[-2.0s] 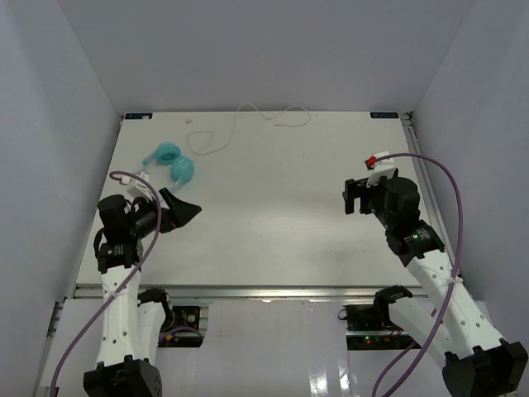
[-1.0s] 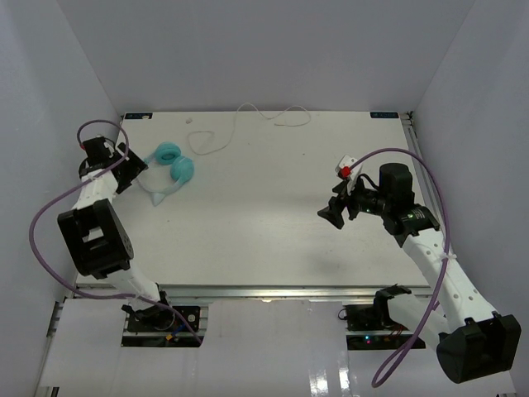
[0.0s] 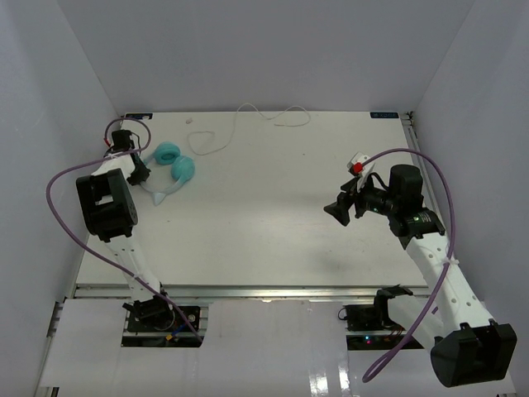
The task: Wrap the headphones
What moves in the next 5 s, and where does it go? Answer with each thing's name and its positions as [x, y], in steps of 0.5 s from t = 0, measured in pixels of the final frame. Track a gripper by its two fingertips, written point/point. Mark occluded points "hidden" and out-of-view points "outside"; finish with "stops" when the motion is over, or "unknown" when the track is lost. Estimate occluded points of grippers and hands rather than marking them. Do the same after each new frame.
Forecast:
teal cat-ear headphones: [168, 172] [203, 172] [243, 165] [243, 193] [242, 192] [239, 192] [238, 179] [229, 151] [222, 125] [223, 120] [224, 117]
white headphone cable: [244, 126] [250, 124] [296, 159] [294, 190] [295, 192] [294, 190] [296, 185] [286, 172] [276, 161] [273, 159] [271, 157]
robot's left gripper: [140, 183]/[145, 180] [175, 177]/[175, 177] [213, 155]/[214, 155] [217, 177]/[217, 178] [215, 175]/[215, 175] [210, 176]/[211, 176] [205, 169]/[206, 169] [188, 137]/[189, 137] [189, 129]/[190, 128] [192, 122]/[193, 121] [198, 122]/[198, 121]
robot's right gripper: [324, 207]/[340, 188] [323, 214]/[335, 191] [320, 206]/[318, 176] [297, 221]/[289, 190] [287, 226]/[281, 202] [293, 226]/[289, 205] [287, 213]/[284, 199] [279, 214]/[275, 207] [275, 233]/[270, 225] [268, 229]/[266, 226] [266, 225]/[259, 209]

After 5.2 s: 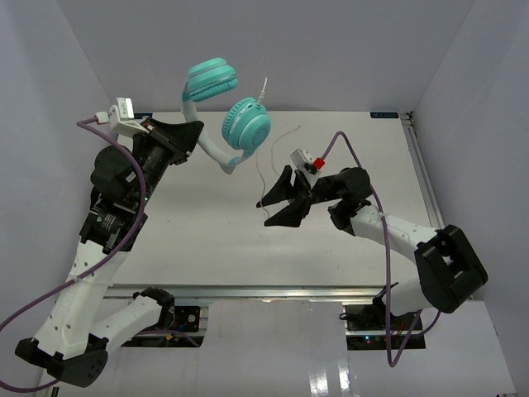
teal cat-ear headphones: [225, 115] [224, 116] [224, 134] [226, 172] [237, 197] [267, 204] [289, 210] [311, 220] [324, 225] [325, 223] [322, 216]
white headphone cable: [269, 156] [270, 155] [282, 154] [304, 155] [309, 155] [313, 167] [320, 178] [315, 183] [314, 184] [312, 183] [308, 179]
robot's left gripper: [200, 122]/[201, 122] [203, 121]/[204, 121] [184, 132]/[185, 132] [188, 166]/[189, 166] [213, 184]/[214, 184] [248, 185]/[249, 186] [273, 188]/[274, 188] [294, 198]/[295, 199] [305, 199]/[306, 199] [303, 200]/[303, 200] [298, 183]/[299, 184]
robot's right gripper: [263, 222]/[256, 205] [252, 216]/[251, 214] [281, 170]/[281, 170] [335, 117]/[335, 117] [320, 94]/[320, 94] [288, 124]/[288, 124] [282, 134]/[282, 134] [277, 132]/[277, 132] [280, 130]/[280, 130] [272, 129]/[272, 129] [268, 130]/[268, 130]

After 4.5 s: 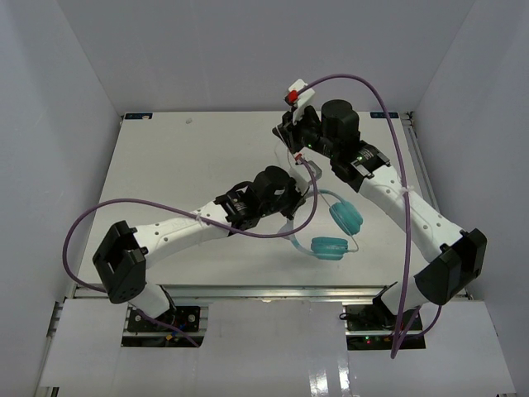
teal cat-ear headphones: [325, 223] [322, 217] [321, 205] [323, 192] [324, 184] [319, 189] [314, 199] [309, 206] [304, 212] [300, 212] [297, 208]
white headphone cable: [312, 184] [308, 179] [304, 173] [302, 167] [300, 163] [301, 162] [302, 162] [305, 164] stops
robot's left gripper: [304, 200]/[305, 201] [298, 185]/[299, 186] [291, 178]/[292, 179] [300, 163]/[301, 164] [295, 159]/[296, 160] [298, 159]/[299, 160] [285, 173]/[286, 173] [281, 184]/[282, 185] [276, 191]/[276, 191] [273, 193]/[273, 194] [266, 192]/[267, 193]
robot's right gripper: [273, 130]/[273, 130] [268, 130]/[268, 130] [263, 127]/[263, 127] [255, 134]/[255, 134] [251, 133]/[251, 133] [251, 128]/[251, 128] [281, 109]/[281, 109] [314, 105]/[314, 105] [319, 109]/[319, 109] [322, 107]/[322, 107] [326, 110]/[326, 110]

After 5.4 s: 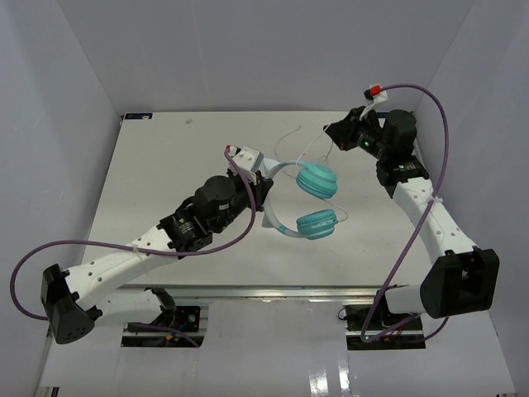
teal cat-ear headphones: [302, 198] [299, 180] [303, 163] [314, 145] [311, 121] [288, 105] [274, 104] [264, 88] [254, 79] [237, 71] [218, 68]
white headphone cable: [311, 165] [307, 161] [305, 156] [307, 148] [300, 140] [286, 138] [279, 140] [274, 136] [265, 135] [254, 134] [244, 138]
robot's left gripper: [270, 180]/[271, 180] [265, 164]/[266, 164] [265, 146]/[266, 146] [279, 129]/[280, 129] [271, 104]/[272, 104] [244, 95]/[245, 95] [232, 95]/[233, 95] [224, 84]/[225, 84] [211, 75]/[212, 75] [194, 68]/[196, 68] [177, 67]/[178, 67]
robot's right gripper: [325, 127]/[325, 127] [314, 138]/[314, 138] [292, 162]/[292, 162] [285, 172]/[285, 172] [278, 188]/[278, 188] [271, 202]/[271, 202] [269, 202]/[269, 202] [265, 207]/[265, 207] [264, 215]/[264, 214] [260, 223]/[259, 222] [258, 227]/[257, 226]

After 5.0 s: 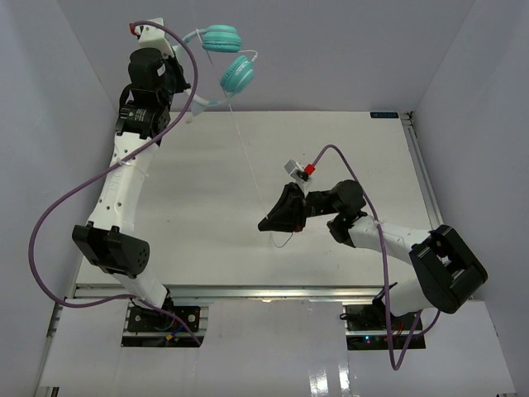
teal cat-ear headphones: [218, 68] [211, 90] [221, 138] [242, 176] [260, 199] [264, 203] [267, 203] [270, 200] [271, 190] [270, 182] [275, 175]
white headphone cable: [244, 138] [239, 154] [252, 179] [264, 185] [280, 189] [284, 190] [288, 190] [291, 189] [291, 185] [287, 180] [287, 176]
robot's left gripper: [177, 67]/[178, 67] [173, 86]/[174, 86] [187, 138]/[188, 138] [214, 169]/[215, 169] [233, 186]/[234, 186] [239, 187]/[239, 188] [241, 187]/[242, 188] [245, 185]/[246, 186] [243, 174]/[244, 174] [242, 159]/[242, 160] [247, 156]/[248, 156]
robot's right gripper: [258, 227]/[257, 226] [250, 219]/[250, 219] [249, 193]/[249, 193] [261, 160]/[261, 160] [272, 134]/[272, 134] [283, 124]/[283, 124] [293, 130]/[293, 130] [286, 140]/[286, 140] [289, 142]/[289, 142] [292, 143]/[292, 143] [295, 149]/[295, 148]

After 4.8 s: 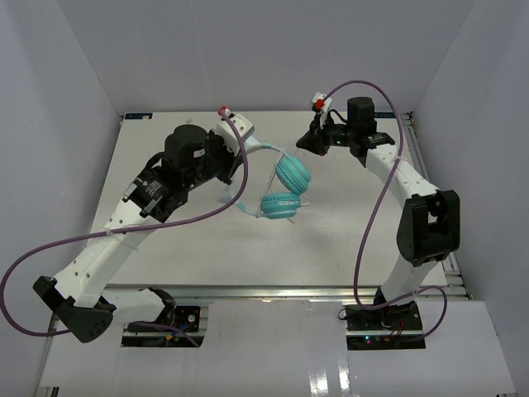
teal cat-ear headphones: [271, 181] [281, 165] [288, 149] [292, 136] [295, 125] [294, 115] [290, 109] [285, 102] [270, 99] [233, 100] [231, 119]
white headphone cable: [286, 180] [288, 170] [281, 159] [277, 155] [276, 149] [277, 144] [276, 141] [274, 139] [268, 143] [250, 150] [247, 159]
robot's left gripper: [244, 156]/[245, 157] [255, 141]/[256, 142] [261, 124]/[261, 125] [263, 109]/[264, 109] [266, 103]/[267, 104] [259, 88]/[260, 89] [252, 83]/[253, 83] [247, 80]/[248, 81] [227, 80]/[228, 80] [190, 94]/[191, 94] [196, 117]/[197, 117]
robot's right gripper: [297, 144]/[297, 143] [284, 161]/[284, 160] [265, 163]/[265, 162] [256, 174]/[256, 174] [251, 182]/[251, 181] [250, 196]/[250, 195] [247, 212]/[247, 211] [247, 219]/[247, 219] [260, 235]/[260, 235] [278, 247]/[278, 247] [284, 219]/[284, 219]

